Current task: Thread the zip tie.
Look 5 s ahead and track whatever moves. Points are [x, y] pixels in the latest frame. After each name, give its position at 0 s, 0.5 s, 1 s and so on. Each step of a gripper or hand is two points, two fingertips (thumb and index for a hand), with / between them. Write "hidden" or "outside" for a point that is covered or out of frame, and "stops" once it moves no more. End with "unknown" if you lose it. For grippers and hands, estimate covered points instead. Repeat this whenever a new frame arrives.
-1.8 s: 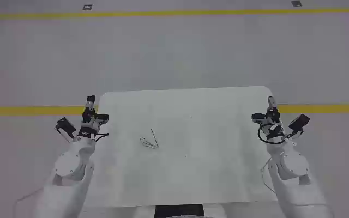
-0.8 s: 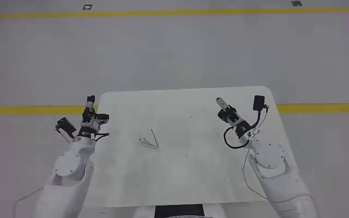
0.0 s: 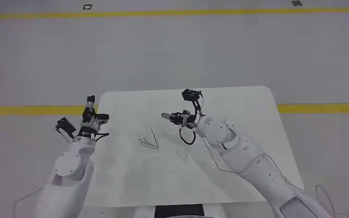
hand on the right: [171, 119]/[162, 115] [170, 119]/[161, 116] [157, 129]/[151, 128] [147, 138]/[142, 140] [141, 144]/[138, 148] [138, 146]/[135, 150] [137, 142]/[133, 145] [136, 140]/[132, 143] [136, 140]/[132, 142] [134, 139]/[131, 141] [135, 142]/[131, 145]
robot's right gripper: [161, 115]/[183, 116] [160, 116]/[183, 116] [143, 134]/[168, 121] [144, 139]/[169, 125] [133, 152]/[158, 134] [134, 155]/[158, 136] [130, 147]/[156, 136] [130, 144]/[157, 133] [132, 143]/[159, 133] [129, 142]/[156, 132] [127, 146]/[155, 135]

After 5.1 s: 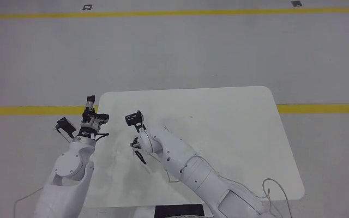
hand on the right: [135, 143]/[131, 146] [139, 143]/[136, 146] [140, 143]/[137, 146] [140, 144]/[137, 146] [140, 143]/[137, 145] [140, 142]/[136, 144] [139, 141]/[136, 143] [139, 140]/[135, 141] [143, 138]/[140, 140] [145, 136]/[145, 137] [143, 136]/[143, 139]
robot's right gripper: [129, 146]/[155, 136] [134, 146]/[155, 137] [139, 144]/[155, 137] [140, 144]/[156, 137] [142, 143]/[155, 137] [143, 142]/[154, 137] [148, 139]/[148, 139] [145, 137]/[145, 136] [148, 133]/[148, 133] [145, 133]/[145, 133] [142, 135]/[143, 135]

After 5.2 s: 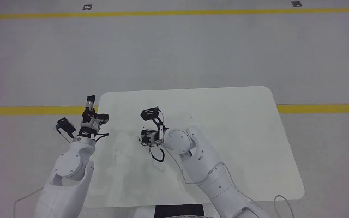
black zip tie: [145, 138] [137, 145] [135, 147] [137, 145] [140, 140] [142, 134] [147, 123] [149, 116] [148, 111] stops
hand on the left: [107, 117]/[91, 98] [107, 117]/[91, 98] [107, 117]/[91, 98] [107, 117]/[91, 98] [107, 117]/[91, 98] [109, 118]/[94, 98] [118, 122]/[108, 102] [125, 124]/[118, 104] [132, 125]/[127, 106] [136, 127]/[132, 107] [139, 128]/[133, 108]
hand on the right: [142, 136]/[142, 139] [136, 143]/[136, 146] [134, 145]/[134, 147] [136, 143]/[136, 145] [139, 138]/[139, 141] [141, 132]/[141, 135] [147, 122]/[146, 125] [148, 115]/[148, 118] [148, 111]/[148, 111] [147, 110]/[149, 107] [145, 111]/[147, 108]
robot's left gripper: [104, 116]/[91, 97] [104, 116]/[91, 97] [104, 116]/[91, 97] [104, 116]/[91, 97] [104, 116]/[91, 97] [104, 116]/[91, 97] [117, 122]/[111, 102] [122, 121]/[119, 103] [127, 120]/[122, 103] [134, 124]/[132, 109] [138, 126]/[132, 109]
robot's right gripper: [141, 137]/[141, 137] [134, 145]/[135, 145] [132, 148]/[132, 147] [134, 145]/[134, 145] [137, 139]/[137, 139] [138, 135]/[138, 135] [147, 118]/[147, 118] [147, 117]/[147, 117] [146, 109]/[146, 109] [147, 105]/[147, 105] [142, 108]/[142, 108]

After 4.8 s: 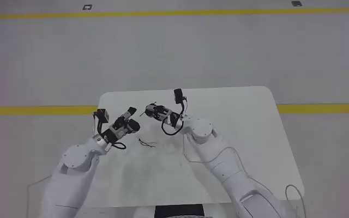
black zip tie: [148, 109] [145, 110] [146, 111] [145, 112] [144, 112] [144, 112] [140, 114] [135, 113] [135, 118] [137, 120] [139, 122]
hand on the left: [138, 127]/[134, 108] [140, 129]/[133, 108] [141, 124]/[137, 109] [141, 122]/[139, 112] [141, 119]/[139, 114] [140, 119]/[137, 114] [138, 118]/[135, 114] [129, 118]/[127, 114] [128, 123]/[127, 119] [130, 124]/[129, 121] [131, 125]/[130, 122]
hand on the right: [147, 110]/[148, 107] [143, 111]/[145, 108] [145, 112]/[146, 109] [144, 113]/[145, 110] [143, 114]/[145, 110] [143, 114]/[145, 110] [148, 116]/[146, 102] [154, 124]/[153, 106] [155, 127]/[160, 107] stops
robot's left gripper: [137, 124]/[133, 109] [140, 126]/[132, 109] [141, 122]/[137, 109] [141, 119]/[139, 112] [141, 117]/[140, 114] [141, 116]/[141, 116] [139, 116]/[139, 116] [130, 117]/[130, 116] [129, 122]/[129, 122] [133, 124]/[133, 124] [132, 124]/[132, 124]
robot's right gripper: [146, 106]/[146, 106] [143, 107]/[143, 107] [144, 108]/[144, 108] [143, 109]/[143, 109] [142, 110]/[143, 110] [142, 110]/[142, 110] [146, 102]/[149, 113] [154, 104]/[153, 122] [161, 106]/[154, 127] [165, 107]/[153, 130] [163, 103]/[153, 125]

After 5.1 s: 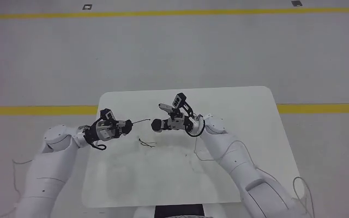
hand on the left: [131, 125]/[130, 122] [131, 125]/[130, 122] [131, 125]/[130, 122] [131, 125]/[130, 122] [133, 128]/[130, 119] [135, 132]/[130, 116] [137, 136]/[130, 112] [138, 135]/[133, 115] [139, 133]/[136, 117] [140, 132]/[139, 119] [140, 130]/[139, 121]
hand on the right: [153, 126]/[159, 105] [150, 124]/[153, 110] [148, 122]/[150, 114] [149, 122]/[150, 117] [148, 122]/[149, 118] [148, 122]/[148, 118] [147, 123]/[147, 118] [145, 124]/[145, 120] [144, 125]/[144, 121] stops
robot's left gripper: [132, 124]/[132, 124] [132, 124]/[132, 124] [132, 124]/[132, 124] [132, 124]/[132, 124] [133, 124]/[133, 124] [136, 137]/[128, 113] [138, 137]/[129, 111] [139, 138]/[132, 113] [140, 134]/[135, 116] [141, 132]/[138, 119] [141, 129]/[139, 121]
robot's right gripper: [161, 103]/[152, 126] [154, 106]/[148, 125] [150, 113]/[148, 122] [148, 119]/[148, 119] [149, 118]/[149, 118] [148, 118]/[148, 118] [145, 119]/[145, 119] [143, 119]/[143, 120] [141, 123]/[141, 123] stops

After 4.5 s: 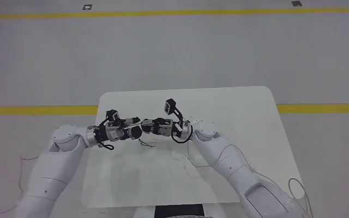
black zip tie: [133, 125] [133, 125] [133, 125] [132, 126] [131, 126] [129, 126] [122, 122] [119, 124] [117, 124] [114, 122] [113, 119]
hand on the left: [140, 132]/[139, 119] [140, 130]/[139, 121] [139, 128]/[139, 123] [138, 127]/[137, 123] [137, 126]/[136, 122] [136, 125]/[135, 121] [128, 122]/[126, 117] [126, 123]/[122, 118] [123, 124]/[120, 118] [121, 122]/[117, 115] [120, 119]/[116, 113]
hand on the right: [142, 126]/[143, 123] [142, 126]/[143, 123] [142, 126]/[142, 123] [141, 126]/[142, 123] [147, 127]/[150, 114] [151, 127]/[156, 107] [153, 127]/[155, 108] stops
robot's left gripper: [141, 132]/[138, 119] [141, 129]/[139, 121] [141, 127]/[140, 123] [140, 124]/[140, 124] [138, 124]/[138, 123] [136, 122]/[136, 122] [127, 119]/[127, 119] [126, 120]/[126, 120] [124, 121]/[124, 121] [122, 119]/[122, 119] [120, 116]/[120, 116]
robot's right gripper: [141, 123]/[141, 123] [141, 123]/[141, 124] [140, 124]/[140, 124] [140, 124]/[140, 124] [149, 111]/[146, 125] [158, 105]/[150, 127] [156, 106]/[154, 125] stops

